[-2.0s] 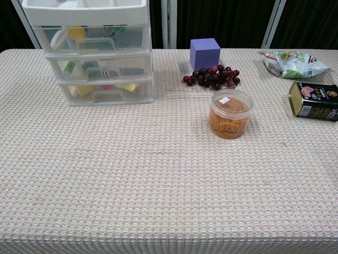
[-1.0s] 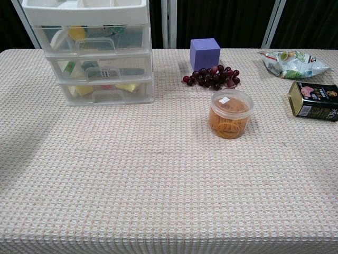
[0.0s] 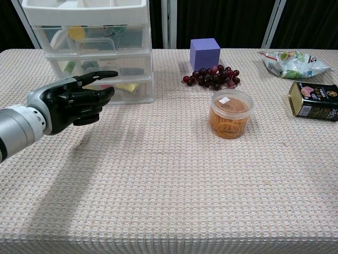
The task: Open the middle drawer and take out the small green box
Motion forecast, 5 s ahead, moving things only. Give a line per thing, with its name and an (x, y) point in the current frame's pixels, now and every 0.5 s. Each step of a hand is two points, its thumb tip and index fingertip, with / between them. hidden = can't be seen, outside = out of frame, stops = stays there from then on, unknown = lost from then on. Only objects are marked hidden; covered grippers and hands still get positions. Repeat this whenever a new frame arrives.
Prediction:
translucent plastic drawer: (101, 67) (101, 67) (101, 67) (101, 67) (100, 70) (99, 71) (99, 71) (99, 72) (98, 78) (96, 86) (93, 87)
small green box: (91, 68) (91, 68) (91, 68) (91, 69) (89, 74) (88, 75) (88, 75) (88, 77) (86, 84) (81, 97) (79, 98)
left robot hand: (114, 90)/(117, 74) (112, 83)/(115, 72) (111, 78)/(116, 71) (110, 78)/(116, 73) (107, 85)/(114, 78) (85, 84)/(95, 71) (77, 83)/(86, 60) (82, 89)/(90, 65) (82, 101)/(92, 82) (76, 115)/(88, 99) (63, 109)/(84, 77)

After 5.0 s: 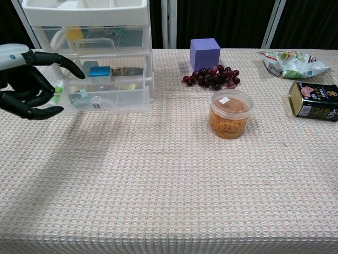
small green box: (79, 98) (79, 98) (79, 98) (79, 98) (79, 98) (79, 98) (87, 98) (89, 96) (96, 89) (117, 85) (155, 152)
left robot hand: (63, 109)/(84, 77) (57, 68)/(73, 43) (70, 86)/(92, 64) (70, 92)/(93, 78) (63, 91)/(95, 70) (66, 100)/(101, 82) (77, 101)/(102, 89) (81, 101)/(101, 90) (88, 96)/(105, 85) (108, 94)/(128, 78) (134, 137)/(172, 118)

